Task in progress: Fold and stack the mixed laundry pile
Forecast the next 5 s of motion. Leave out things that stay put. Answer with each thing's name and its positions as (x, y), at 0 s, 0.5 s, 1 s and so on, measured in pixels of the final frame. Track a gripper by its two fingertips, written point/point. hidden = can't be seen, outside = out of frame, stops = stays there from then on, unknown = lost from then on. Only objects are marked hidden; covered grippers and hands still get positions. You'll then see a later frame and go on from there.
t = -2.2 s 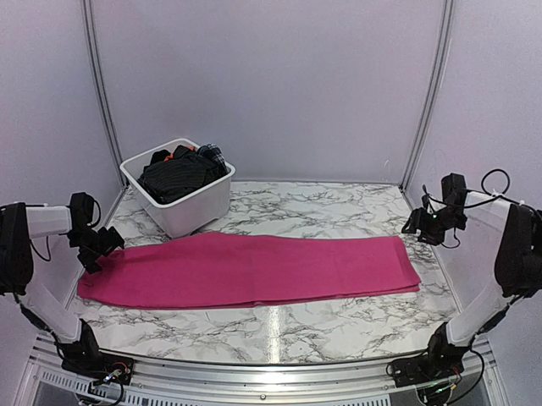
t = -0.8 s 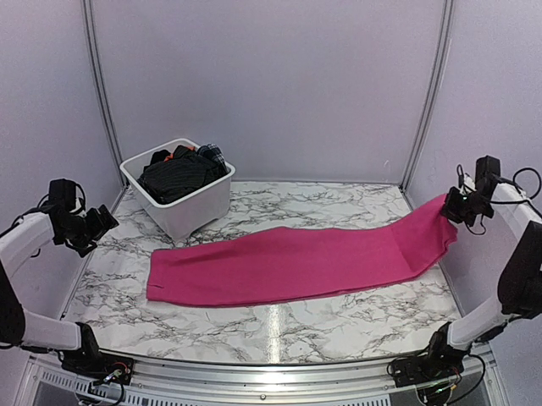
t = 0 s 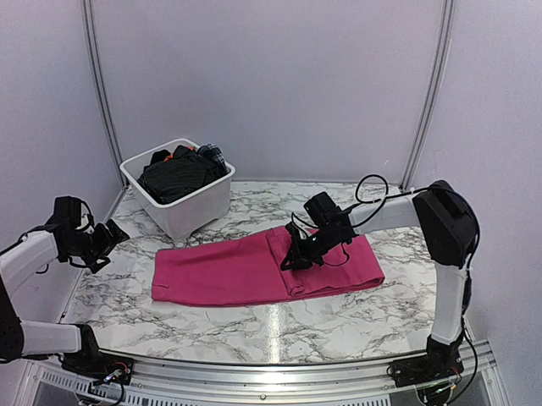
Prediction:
pink trousers: (271, 267) (292, 266) (280, 266) (273, 267) (267, 269) stops
robot's left gripper: (109, 259)/(128, 236) (109, 258)/(128, 235) (110, 260)/(129, 238) (109, 261)/(128, 239) (108, 261)/(128, 240) (107, 262)/(128, 242) (110, 251)/(130, 231) (169, 255)/(193, 248) (183, 284)/(209, 277) (172, 278)/(199, 267) (155, 273)/(180, 258)
robot's right gripper: (283, 267)/(283, 267) (343, 252)/(343, 252) (261, 231)/(261, 231) (220, 240)/(220, 240) (200, 244)/(200, 244) (194, 252)/(194, 252) (184, 243)/(195, 253) (293, 214)/(302, 223) (319, 262)/(327, 272) (332, 242)/(340, 250) (343, 254)/(354, 261)

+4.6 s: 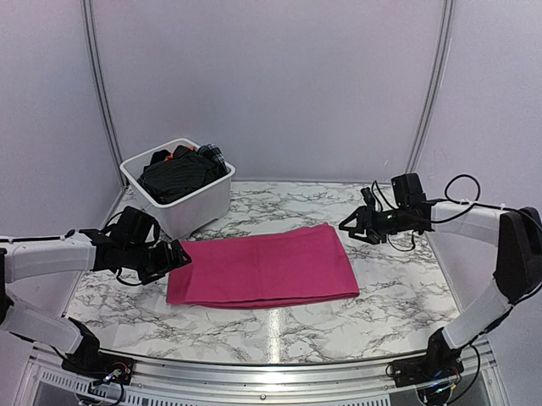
pink trousers: (263, 269) (263, 269) (271, 267) (296, 258) (300, 251) (284, 261) (283, 262) (283, 260) (269, 256) (268, 255) (269, 263)
robot's left gripper: (164, 273)/(190, 260) (155, 275)/(180, 261) (151, 271)/(174, 255) (146, 267)/(169, 249) (152, 272)/(175, 253) (155, 275)/(178, 256) (160, 275)/(184, 259) (158, 272)/(183, 255) (157, 271)/(182, 255) (171, 268)/(197, 256) (215, 257)/(237, 253)
robot's right gripper: (340, 227)/(349, 235) (341, 260)/(350, 266) (343, 263)/(343, 263) (374, 214)/(374, 214) (310, 223)/(310, 223) (280, 261)/(280, 261) (290, 207)/(301, 210) (309, 229)/(318, 235) (263, 207)/(268, 213) (268, 212)/(277, 216) (295, 272)/(304, 273)

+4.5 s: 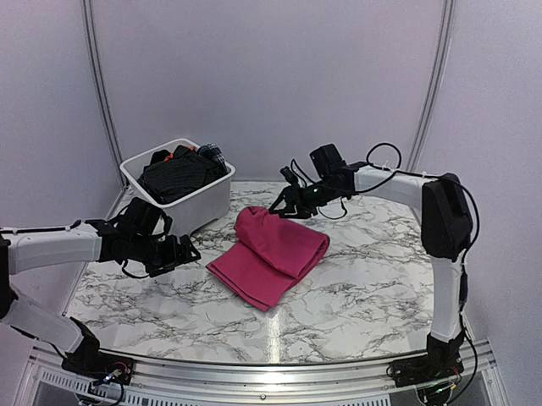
pink trousers: (268, 255) (269, 264) (270, 272) (270, 280) (270, 271) (267, 273) (263, 276) (264, 276) (274, 277) (284, 277) (285, 277)
robot's left gripper: (174, 267)/(200, 257) (217, 257)/(239, 253) (231, 262)/(253, 260) (235, 282)/(262, 283) (236, 282)/(241, 282) (231, 266)/(251, 264) (186, 278)/(208, 265) (216, 280)/(228, 273) (232, 285)/(248, 274) stops
robot's right gripper: (272, 212)/(281, 216) (293, 278)/(302, 280) (319, 226)/(326, 229) (314, 249)/(322, 251) (310, 238)/(310, 238) (311, 229)/(320, 232) (251, 242)/(264, 243) (249, 274)/(266, 270) (281, 258)/(299, 254) (267, 280)/(282, 275) (259, 277)/(279, 271)

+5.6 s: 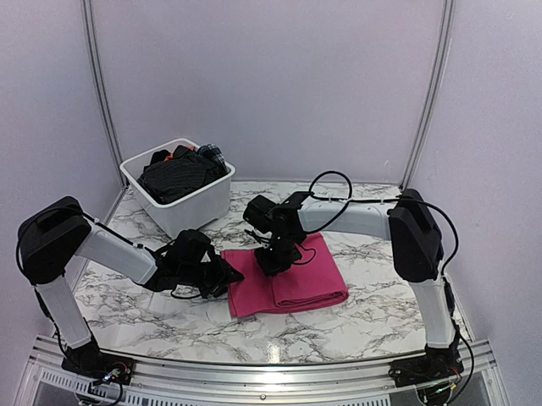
pink trousers: (285, 277) (285, 273) (279, 274) (273, 275) (272, 276) (273, 279) (274, 282) (274, 283) (274, 282) (281, 282) (312, 266)
robot's left gripper: (235, 286)/(243, 278) (242, 284)/(242, 283) (243, 284)/(243, 283) (210, 292)/(225, 271) (197, 254)/(222, 238) (249, 245)/(265, 245) (205, 268)/(215, 268) (242, 265)/(262, 269) (241, 252)/(264, 252) (201, 193)/(229, 183) (192, 205)/(221, 196)
robot's right gripper: (272, 273)/(272, 273) (259, 258)/(259, 258) (239, 264)/(239, 264) (233, 272)/(237, 273) (236, 244)/(245, 249) (293, 279)/(301, 280) (296, 285)/(304, 285) (286, 263)/(296, 263) (277, 306)/(286, 304) (247, 266)/(267, 257) (283, 265)/(306, 260)

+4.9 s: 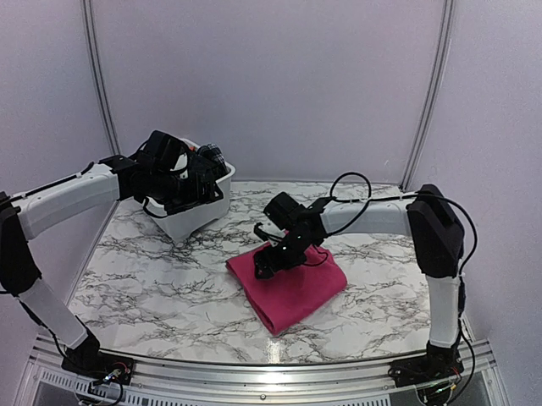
pink trousers: (287, 280) (361, 239) (370, 232) (372, 228) (380, 225) (381, 224) (384, 222) (393, 209) (395, 203) stops
black pinstriped shirt: (179, 174) (179, 174) (179, 174) (179, 174) (179, 174) (179, 174) (179, 174) (179, 174) (179, 174) (178, 171) (177, 150)
robot's left gripper: (193, 206)/(222, 197) (190, 204)/(219, 195) (189, 204)/(218, 196) (192, 208)/(221, 200) (187, 205)/(215, 196) (187, 205)/(216, 196) (181, 203)/(210, 195) (173, 200)/(202, 192) (151, 175)/(179, 162) (156, 163)/(183, 154) (173, 166)/(174, 166)
robot's right gripper: (261, 276)/(284, 267) (351, 230)/(371, 228) (312, 231)/(332, 229) (347, 256)/(368, 264) (382, 234)/(403, 242) (363, 230)/(388, 230) (363, 242)/(388, 242) (377, 227)/(399, 227) (378, 193)/(403, 193) (385, 139)/(410, 145) (379, 174)/(401, 184)

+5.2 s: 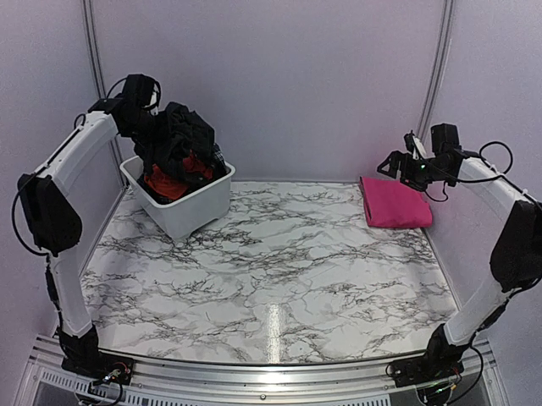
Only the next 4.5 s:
black pinstriped shirt: (176, 140) (192, 80) (242, 168) (271, 252) (278, 226) (285, 200) (282, 214) (264, 287) (259, 284) (255, 280)
robot's left gripper: (165, 134)/(166, 134) (176, 71)/(177, 70) (236, 134)/(251, 128) (191, 186)/(220, 189) (256, 239)/(275, 249) (287, 182)/(287, 182) (186, 182)/(208, 180) (214, 237)/(246, 249) (272, 282)/(287, 300) (222, 239)/(222, 239)
robot's right gripper: (378, 169)/(399, 180) (373, 166)/(392, 177) (372, 169)/(390, 181) (343, 206)/(361, 213) (336, 216)/(352, 224) (336, 222)/(352, 231) (335, 223)/(349, 232) (321, 251)/(337, 254) (315, 269)/(332, 270) (322, 270)/(322, 270)

